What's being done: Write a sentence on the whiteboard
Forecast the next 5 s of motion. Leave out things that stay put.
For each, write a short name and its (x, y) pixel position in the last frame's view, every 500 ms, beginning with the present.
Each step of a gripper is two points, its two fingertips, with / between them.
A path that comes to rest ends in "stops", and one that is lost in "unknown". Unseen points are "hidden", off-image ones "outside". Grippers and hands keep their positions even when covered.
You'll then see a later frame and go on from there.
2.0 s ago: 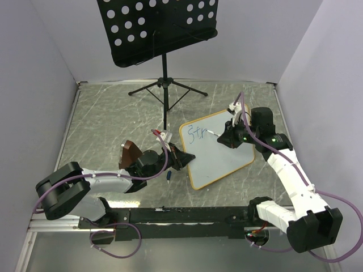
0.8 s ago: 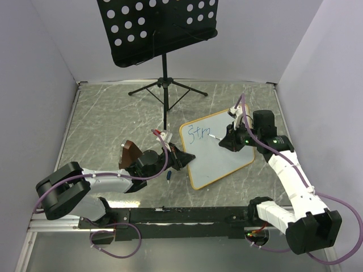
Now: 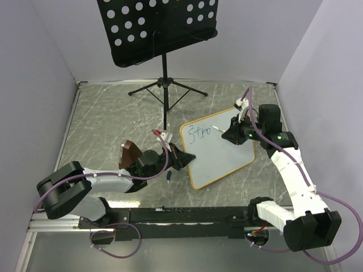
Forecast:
white marker pen: (222, 131) (222, 131) (222, 136) (222, 141) (222, 138) (224, 131) (226, 132) (227, 134) (226, 131) stops
robot's right gripper: (222, 135)/(223, 135) (222, 136)/(223, 135) (223, 140)/(223, 140) (223, 145)/(224, 145) (222, 141)/(223, 141) (224, 135)/(225, 135) (225, 140)/(226, 139) (228, 138)/(229, 137) (226, 135)/(227, 134) stops

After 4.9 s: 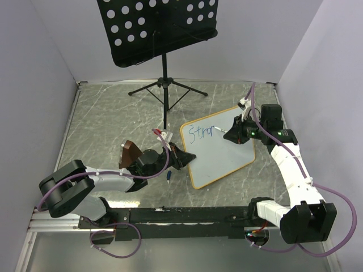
white marker pen: (225, 132) (225, 132) (225, 134) (226, 133) (226, 131) (225, 133) (226, 136) (227, 134) (228, 134) (226, 143) (228, 133)
robot's right gripper: (224, 136)/(225, 135) (224, 138)/(225, 137) (225, 142)/(226, 142) (227, 137)/(228, 136) (226, 135)/(227, 134) (225, 136)/(226, 135) (226, 140)/(227, 139) (227, 136)/(228, 135) (228, 138)/(229, 137) (228, 148)/(229, 147) (224, 138)/(225, 137)

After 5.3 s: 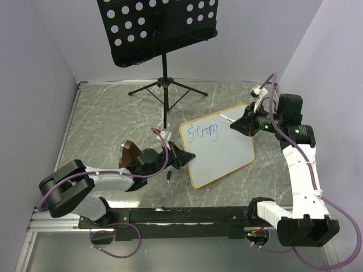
white marker pen: (232, 121) (239, 130) (237, 135) (237, 135) (237, 136) (237, 136) (238, 137) (241, 136) (238, 134) (231, 131) (232, 128)
robot's right gripper: (231, 125)/(232, 124) (237, 134)/(238, 134) (236, 139)/(237, 138) (236, 139)/(236, 139) (236, 140)/(237, 139) (236, 140)/(237, 140) (237, 141)/(238, 140) (241, 140)/(242, 139) (235, 137)/(236, 137) (230, 136)/(231, 135) (233, 134)/(234, 133)

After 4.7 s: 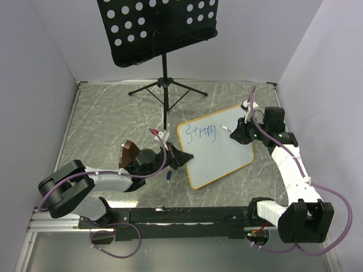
white marker pen: (231, 131) (233, 127) (234, 126) (233, 136) (234, 132) (236, 124) (235, 129) (235, 135) stops
robot's right gripper: (230, 135)/(231, 135) (233, 133)/(234, 132) (233, 129)/(234, 128) (232, 138)/(233, 138) (236, 138)/(237, 137) (236, 128)/(237, 128) (235, 132)/(236, 132) (235, 140)/(236, 140) (235, 130)/(236, 129) (235, 129)/(236, 129) (234, 140)/(235, 140)

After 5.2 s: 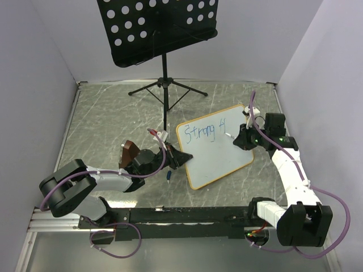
white marker pen: (234, 138) (234, 129) (235, 130) (236, 132) (236, 133) (235, 132) (235, 135) (236, 129) stops
robot's right gripper: (234, 142)/(235, 141) (234, 134)/(235, 133) (235, 134)/(236, 133) (236, 140)/(237, 139) (236, 135)/(237, 135) (235, 134)/(236, 134) (235, 139)/(236, 139) (236, 134)/(237, 133) stops

